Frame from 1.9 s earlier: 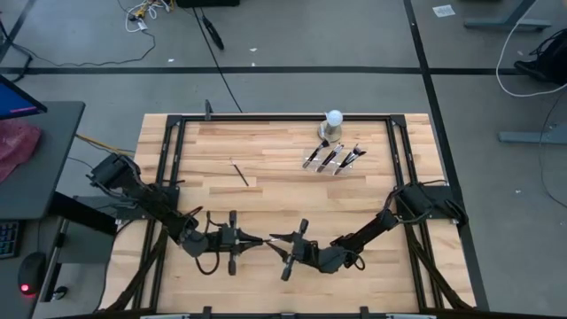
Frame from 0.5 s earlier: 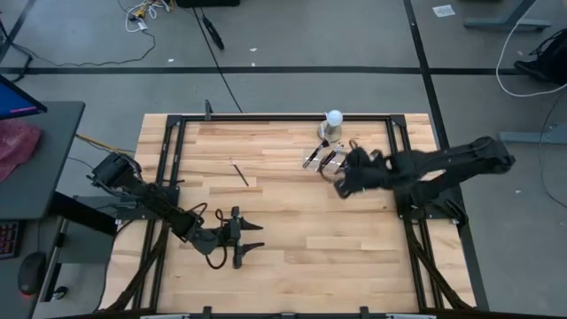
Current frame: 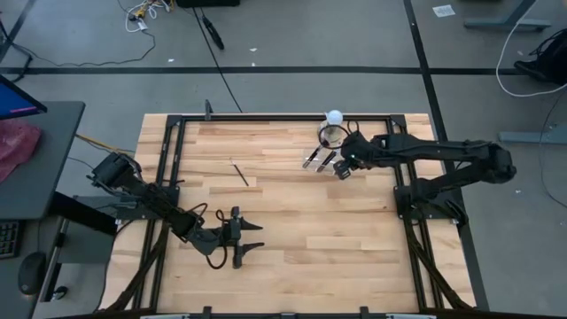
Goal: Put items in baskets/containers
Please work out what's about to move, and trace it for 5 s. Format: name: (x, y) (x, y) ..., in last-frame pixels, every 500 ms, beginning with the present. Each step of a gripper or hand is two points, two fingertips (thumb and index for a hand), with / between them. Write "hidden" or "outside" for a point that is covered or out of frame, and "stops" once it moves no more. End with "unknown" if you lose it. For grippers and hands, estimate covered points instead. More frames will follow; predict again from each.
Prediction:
thin black makeup brush: (239, 173) (239, 173) (239, 173) (239, 173) (239, 173) (239, 173) hidden hidden hidden (252, 225) (250, 222)
robot's left gripper: (263, 229)/(264, 243) (263, 229)/(264, 243) (263, 229)/(264, 243) (263, 225)/(265, 239) (237, 186)/(244, 193) (229, 167)/(241, 172) (233, 165)/(243, 168) (242, 176)/(244, 178) (247, 194)/(247, 195) (257, 226)/(257, 227) (255, 220)/(257, 228)
robot's right gripper: (347, 158)/(347, 157) (343, 165)/(344, 164) (344, 157)/(351, 153) (326, 153)/(331, 147) (285, 235)/(286, 229) (281, 246)/(282, 241) stops

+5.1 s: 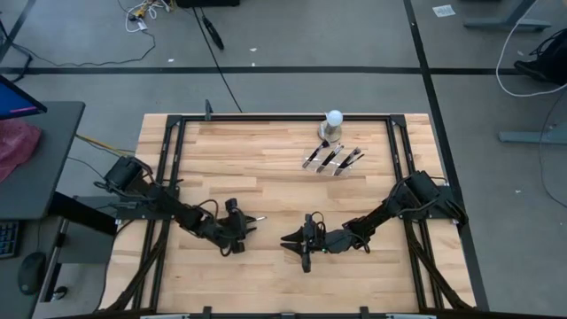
thin black makeup brush: (250, 221) (249, 220) (249, 222) (250, 224) (251, 226) (258, 237) (261, 239) hidden hidden hidden hidden
robot's left gripper: (255, 220)/(256, 229) (251, 216)/(252, 222) (256, 216)/(257, 224) (256, 222)/(256, 223) (263, 228)/(263, 229) (270, 239)/(270, 240) (273, 241)/(273, 243) (273, 241)/(273, 243) (275, 234)/(274, 240) (276, 227)/(275, 238) (276, 226)/(275, 237)
robot's right gripper: (280, 245)/(281, 240) (278, 239)/(279, 234) (277, 237)/(278, 232) (279, 245)/(279, 240) (284, 245)/(285, 240) (281, 244)/(281, 233) (274, 250)/(274, 242) (274, 245)/(274, 242) (281, 248)/(281, 248) (331, 195)/(331, 195) (331, 151)/(331, 151)

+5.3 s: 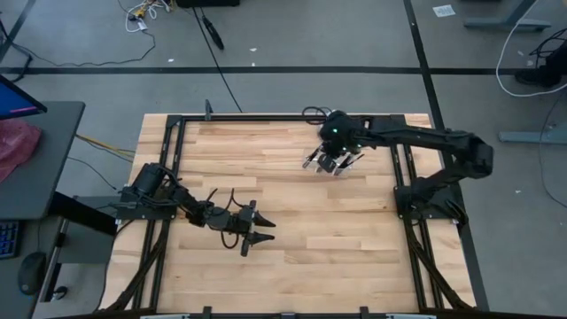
robot's right gripper: (323, 151)/(323, 151) (319, 155)/(320, 154) (319, 144)/(323, 139) (310, 160)/(312, 155) (309, 175)/(309, 174) (319, 153)/(319, 152) (319, 139)/(319, 139) (322, 176)/(322, 176) (346, 201)/(346, 201) (351, 200)/(351, 200) (352, 191)/(352, 190)

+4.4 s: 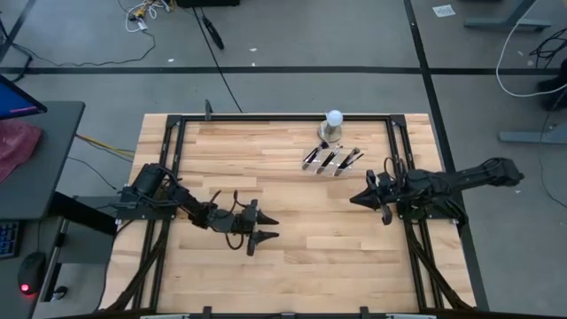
robot's left gripper: (279, 223)/(279, 234) (280, 223)/(280, 233) (282, 225)/(282, 235) (281, 225)/(282, 235) (281, 225)/(282, 235) (282, 230)/(281, 239) (259, 201)/(259, 201) (243, 185)/(243, 185) (232, 194)/(232, 194) (220, 189)/(220, 189) (221, 188)/(221, 188)
robot's right gripper: (350, 200)/(350, 200) (352, 195)/(351, 194) (361, 188)/(361, 188) (355, 192)/(355, 192) (351, 194)/(351, 194) (353, 188)/(353, 188) stops

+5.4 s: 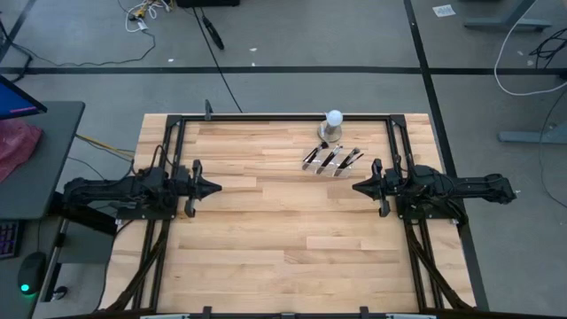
human hand: outside outside outside outside outside outside (31, 304)/(6, 284) (32, 293)/(13, 274) (33, 282)/(20, 263) stops

